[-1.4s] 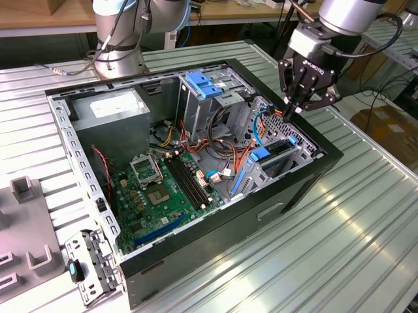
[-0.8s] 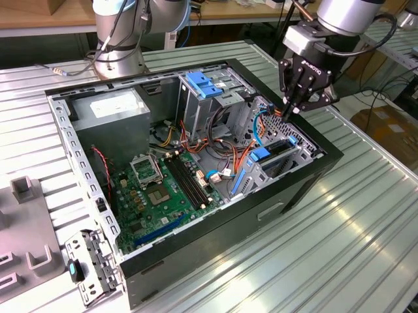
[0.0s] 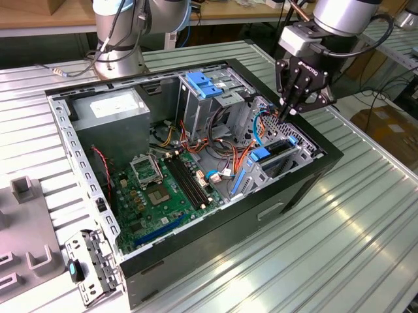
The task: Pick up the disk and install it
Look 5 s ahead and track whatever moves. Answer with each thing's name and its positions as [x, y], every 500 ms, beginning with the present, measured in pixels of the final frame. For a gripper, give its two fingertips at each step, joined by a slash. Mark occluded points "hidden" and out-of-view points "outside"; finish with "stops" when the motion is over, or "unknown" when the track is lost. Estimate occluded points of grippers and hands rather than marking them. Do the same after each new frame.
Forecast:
multicolored SATA power cable: [267, 118] [267, 119] [267, 120] [268, 121] [268, 122] [268, 123] [268, 125] [268, 127] stops
gripper: [284, 117]/[286, 119] [285, 119]/[287, 121] [284, 119]/[287, 121] [285, 120]/[287, 122] [285, 122]/[287, 124] [282, 125]/[284, 127] [283, 130]/[285, 132] [282, 132]/[284, 134] [282, 132]/[285, 135] stops

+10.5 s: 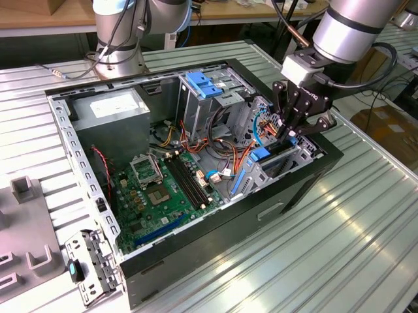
gripper: [282, 136]/[284, 139] [281, 137]/[284, 139] [281, 138]/[283, 140] [281, 138]/[283, 140] [282, 132]/[287, 137] [285, 135]/[285, 135] [285, 135]/[285, 135] [285, 135]/[285, 135] [284, 135]/[284, 135] [280, 136]/[280, 137] [283, 130]/[283, 130]

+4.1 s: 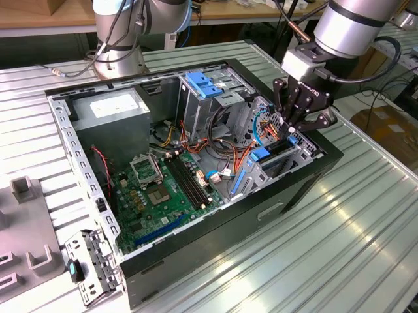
gripper: [283, 135]/[283, 135] [280, 136]/[280, 136] [285, 126]/[285, 126] [280, 114]/[280, 114] [274, 105]/[274, 106] [273, 103]/[273, 104] [270, 104]/[273, 105] [270, 105]/[273, 106] [269, 106]/[275, 109] [270, 108]/[276, 111] [275, 111]/[275, 111]

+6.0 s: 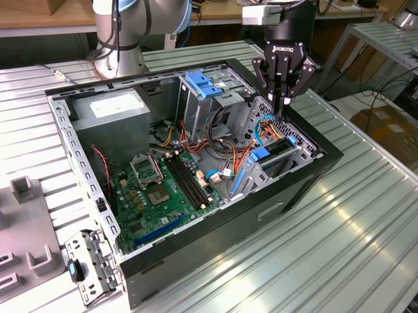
gripper: [277, 114]/[284, 116] [278, 116]/[284, 118] [279, 118]/[282, 119] [279, 120]/[281, 121] [277, 123]/[279, 124] [278, 130]/[280, 131] [277, 134]/[280, 135] [276, 134]/[279, 135] [271, 133]/[274, 134] [272, 134]/[275, 136] [274, 136]/[276, 138]

